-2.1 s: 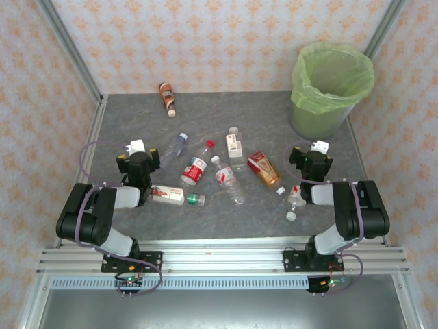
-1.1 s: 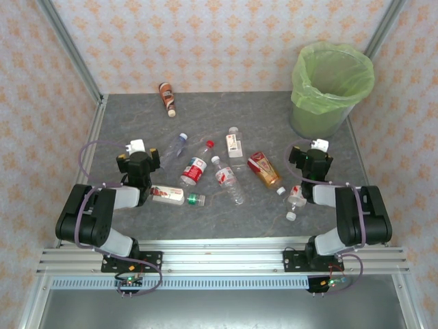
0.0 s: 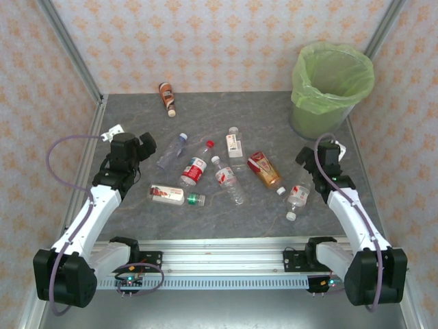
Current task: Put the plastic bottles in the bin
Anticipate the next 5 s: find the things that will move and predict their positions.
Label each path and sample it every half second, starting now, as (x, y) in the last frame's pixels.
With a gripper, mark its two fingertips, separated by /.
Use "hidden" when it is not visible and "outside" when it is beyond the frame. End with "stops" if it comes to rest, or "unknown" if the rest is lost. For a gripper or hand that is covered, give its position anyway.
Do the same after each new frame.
clear bottle with red label and white cap: (298, 193) (299, 193) (300, 193) (301, 192) (305, 187) (309, 162) (319, 111) (336, 72) (356, 53) (347, 57) hidden
robot's left gripper: (123, 150)/(145, 138) (128, 157)/(149, 142) (130, 158)/(150, 143) (132, 159)/(152, 144) (135, 159)/(155, 145) (137, 158)/(156, 144) (142, 158)/(160, 143) stops
robot's right gripper: (306, 154)/(328, 168) (300, 177)/(321, 190) (295, 181)/(312, 192) (301, 181)/(312, 189) (307, 176)/(317, 183) (311, 148)/(320, 154) (320, 98)/(328, 105) (338, 55)/(347, 63) (362, 39)/(370, 48) (342, 50)/(354, 56) (326, 59)/(340, 61)

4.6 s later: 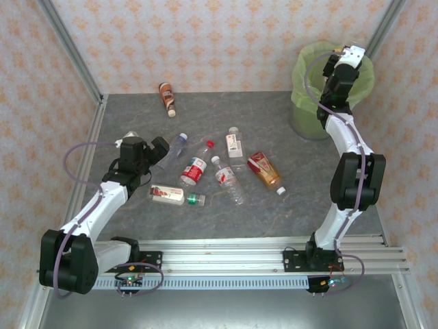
robot's left gripper: (145, 158)/(162, 143) (145, 158)/(162, 143) (144, 161)/(162, 146) (142, 163)/(160, 149) (140, 166)/(160, 153) (142, 162)/(163, 151) (150, 154)/(173, 147) (154, 155)/(177, 156) (154, 163)/(173, 164) (161, 164)/(174, 165) (164, 163)/(176, 165)
robot's right gripper: (340, 51)/(353, 56) (323, 61)/(338, 63) (317, 65)/(336, 68) (319, 58)/(341, 62) (329, 47)/(358, 54) (322, 86)/(350, 93) (306, 123)/(327, 131) stops

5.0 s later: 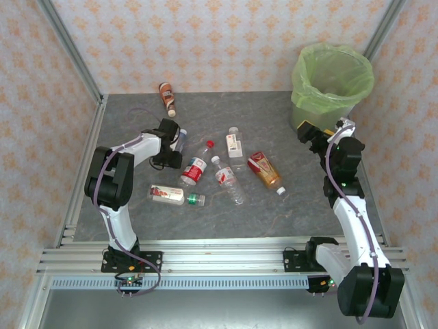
unlabeled bluish clear bottle: (177, 148) (182, 135) (218, 125) (239, 130) (246, 132) (247, 132) (256, 132) (271, 120) (293, 99) (312, 87) (331, 74)
robot's left gripper: (164, 163)/(176, 165) (168, 152)/(179, 154) (203, 141)/(213, 146) (225, 146)/(235, 152) (232, 147)/(241, 153) (232, 147)/(241, 154) (222, 143)/(241, 156) (184, 133)/(210, 136) (161, 138)/(188, 134) (157, 140)/(184, 135) (155, 142)/(182, 136)
robot's right gripper: (305, 122)/(325, 131) (286, 128)/(305, 134) (264, 114)/(279, 124) (255, 106)/(266, 117) (254, 111)/(259, 115) (257, 113)/(259, 114) (267, 112)/(270, 114) (287, 104)/(291, 107) (317, 72)/(321, 75) (342, 53)/(346, 56) (342, 52)/(348, 54)

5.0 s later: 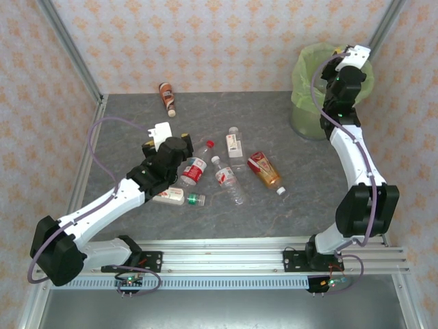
robot's left gripper: (155, 142)/(182, 136) (154, 145)/(181, 139) (154, 145)/(181, 139) (155, 148)/(182, 143) (155, 148)/(182, 143) (156, 149)/(183, 144) (150, 143)/(175, 134) (150, 136)/(174, 128) (155, 126)/(176, 118) (161, 114)/(178, 109) (164, 116)/(176, 113)
robot's right gripper: (342, 52)/(347, 54) (336, 55)/(342, 56) (330, 66)/(336, 67) (328, 78)/(339, 77) (318, 82)/(336, 81) (323, 68)/(347, 68) (326, 69)/(358, 72) (313, 98)/(341, 105) (308, 107)/(332, 115) stops

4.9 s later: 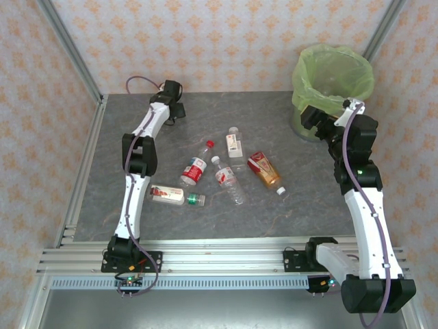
brown coffee bottle: hidden hidden hidden hidden hidden (225, 123) (236, 131) (239, 134) (240, 135) (246, 133) (258, 129)
robot's left gripper: (164, 116)/(178, 113) (167, 114)/(173, 113) (167, 120)/(173, 119) (178, 127)/(184, 126) (201, 141)/(208, 141) (216, 142)/(222, 144) (225, 152)/(230, 155) (229, 155)/(234, 158) (229, 155)/(234, 158) (218, 148)/(237, 159) (187, 136)/(213, 142)
robot's right gripper: (309, 108)/(332, 117) (311, 109)/(335, 119) (310, 113)/(333, 123) (305, 117)/(325, 128) (289, 121)/(306, 132) (277, 117)/(291, 128) (255, 115)/(265, 126) (239, 120)/(247, 126) (241, 119)/(246, 123) (245, 119)/(251, 123) (260, 113)/(268, 118)

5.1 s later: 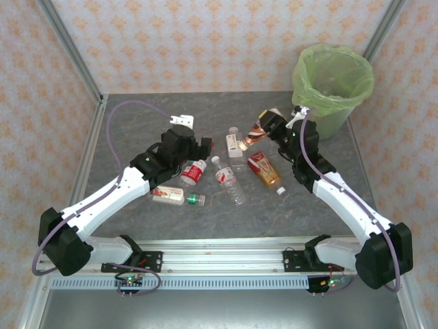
brown coffee bottle: (261, 128) (284, 116) (307, 93) (327, 77) (340, 68) (335, 67) (328, 72) (320, 77) hidden hidden hidden
robot's left gripper: (179, 136)/(206, 139) (170, 137)/(197, 138) (171, 136)/(199, 138) (174, 137)/(201, 138) (176, 137)/(203, 140) (176, 137)/(204, 139) (177, 137)/(204, 139) (179, 142)/(206, 142) (167, 156)/(193, 151) (154, 163)/(179, 155) (144, 171)/(169, 161)
robot's right gripper: (265, 113)/(272, 119) (286, 110)/(294, 116) (314, 74)/(322, 81) (343, 59)/(352, 67) (356, 52)/(364, 62) (343, 53)/(353, 60) (329, 57)/(339, 63) (322, 57)/(334, 63) (317, 60)/(340, 70) (328, 55)/(354, 65) (318, 86)/(342, 97)

